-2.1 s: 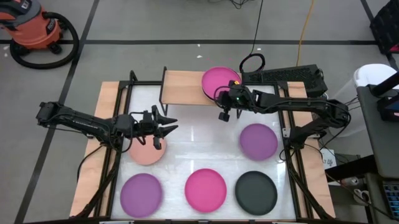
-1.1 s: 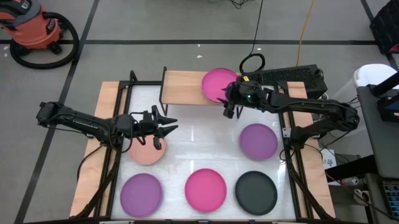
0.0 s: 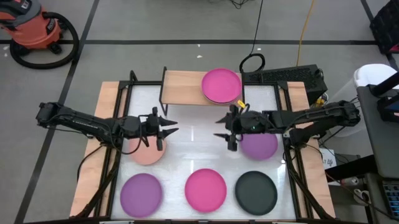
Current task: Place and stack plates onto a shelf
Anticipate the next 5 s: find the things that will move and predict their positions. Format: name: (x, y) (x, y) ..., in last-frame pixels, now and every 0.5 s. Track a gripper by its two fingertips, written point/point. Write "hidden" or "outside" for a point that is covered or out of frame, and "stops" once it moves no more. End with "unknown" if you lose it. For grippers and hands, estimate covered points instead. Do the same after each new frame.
peach plate: (147, 146) (147, 146) (147, 146) (147, 146) (146, 146) (147, 145) (157, 137) (181, 114) (205, 91) (219, 78) (223, 81)
robot's left gripper: (178, 124)/(179, 129) (178, 131)/(178, 137) (177, 144)/(176, 150) (159, 145)/(162, 149) (163, 152)/(166, 156) (160, 151)/(163, 154) (164, 157)/(164, 157) (185, 138)/(185, 138) (203, 109)/(203, 110) (210, 96)/(210, 97) (214, 97)/(214, 99)
robot's right gripper: (214, 134)/(215, 124) (217, 142)/(219, 132) (225, 148)/(226, 136) (227, 154)/(227, 142) (224, 156)/(225, 144) (224, 158)/(224, 146) (223, 158)/(224, 146) (225, 155)/(225, 143) (238, 145)/(238, 132) (241, 139)/(243, 126) (239, 139)/(241, 126)

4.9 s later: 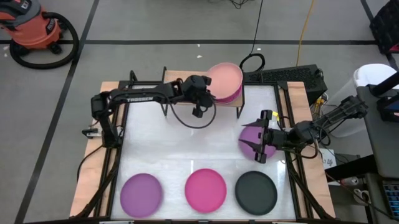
robot's left gripper: (214, 97)/(214, 98) (213, 92)/(212, 99) (196, 97)/(196, 108) (182, 121)/(182, 128) (179, 123)/(180, 130) (178, 126)/(178, 133) (179, 121)/(180, 127) (179, 122)/(180, 129) (179, 125)/(180, 132) (179, 129)/(179, 135) (179, 131)/(179, 137)
robot's right gripper: (239, 139)/(241, 126) (239, 139)/(240, 126) (237, 136)/(239, 124) (235, 140)/(237, 129) (234, 143)/(238, 134) (234, 145)/(238, 137) (239, 144)/(243, 137) (237, 145)/(241, 138) (238, 144)/(243, 137) (240, 144)/(246, 138) (245, 146)/(250, 141)

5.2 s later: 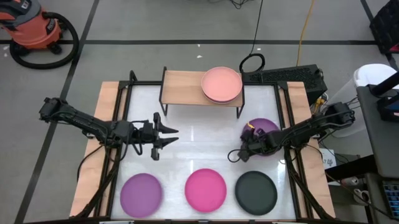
purple plate: (261, 136) (238, 136) (218, 137) (215, 120) (204, 105) (187, 91) (182, 87) (185, 88) stops
robot's left gripper: (179, 132)/(179, 138) (179, 133)/(179, 140) (179, 133)/(179, 139) (177, 126)/(177, 133) (166, 116)/(168, 124) (169, 120)/(170, 127) (166, 114)/(167, 121) (166, 113)/(168, 120) (166, 113)/(168, 120) (167, 116)/(168, 122) (179, 137)/(178, 143)
robot's right gripper: (243, 146)/(246, 143) (235, 149)/(236, 149) (222, 154)/(222, 154) (219, 136)/(219, 136) (208, 121)/(208, 121) (183, 104)/(183, 104) (181, 104)/(181, 104) (184, 107)/(184, 107) (183, 107)/(183, 105) (181, 111)/(181, 105) (204, 139)/(204, 132)

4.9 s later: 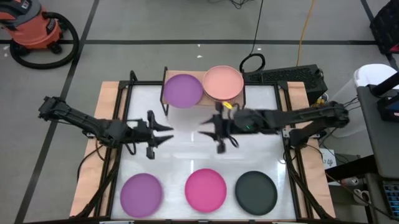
magenta plate: (206, 190) (206, 190) (206, 190) (200, 164) (194, 139) (188, 113) (183, 96) (183, 90) stops
robot's left gripper: (174, 130)/(174, 136) (185, 163)/(183, 169) (184, 194)/(180, 197) (189, 191)/(185, 194) (188, 186)/(188, 186) (178, 131)/(177, 131) (173, 102)/(173, 103) (174, 99)/(174, 102) (178, 92)/(178, 99) (155, 95)/(156, 101) (161, 114)/(161, 119)
robot's right gripper: (199, 131)/(198, 124) (221, 166)/(220, 160) (230, 163)/(230, 157) (230, 164)/(229, 157) (230, 163)/(229, 157) (240, 165)/(239, 158) (239, 166)/(238, 159) (238, 167)/(237, 160) (237, 167)/(236, 161) (235, 168)/(234, 162) (233, 164)/(232, 158)

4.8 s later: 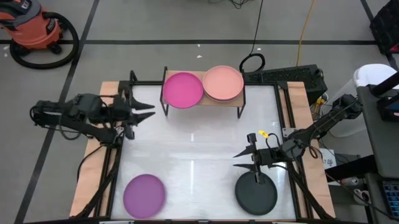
dark green plate: (256, 193) (256, 193) (256, 193) (256, 193) (256, 193) (256, 193) (256, 193) (256, 192) (254, 191) (243, 183) (221, 164)
robot's left gripper: (155, 107)/(156, 112) (164, 116)/(164, 122) (164, 117)/(165, 122) (164, 116)/(165, 122) (161, 112)/(162, 117) (158, 122)/(157, 127) (159, 122)/(158, 127) stops
robot's right gripper: (234, 165)/(232, 158) (233, 165)/(232, 158) (233, 165)/(232, 158) (233, 166)/(232, 160) (235, 165)/(235, 159) (246, 165)/(246, 160) (249, 170)/(250, 165) (251, 171)/(251, 167) (250, 171)/(251, 168) (246, 164)/(246, 164) (227, 136)/(227, 136)

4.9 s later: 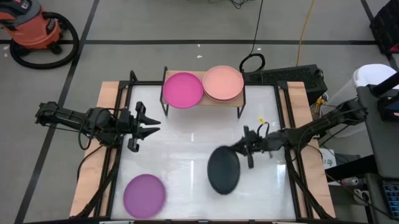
dark green plate: (224, 170) (211, 140) (198, 111) (183, 100) (182, 88) (184, 84) (181, 81) (179, 88) (183, 90) stops
robot's left gripper: (161, 123)/(160, 128) (161, 123)/(160, 128) (161, 123)/(160, 128) (160, 122)/(159, 127) (151, 116)/(150, 121) (153, 116)/(152, 122) (153, 116)/(152, 121) (154, 117)/(153, 123) (155, 119)/(154, 125) (162, 156)/(161, 161) (151, 176)/(150, 180)
robot's right gripper: (228, 148)/(228, 148) (225, 105)/(225, 105) (213, 96)/(213, 96) (201, 85)/(201, 85) (200, 75)/(200, 75) (202, 72)/(202, 72) (198, 70)/(198, 70) (195, 75)/(195, 75) (193, 74)/(197, 71) (211, 82)/(214, 75) (223, 108)/(224, 101)

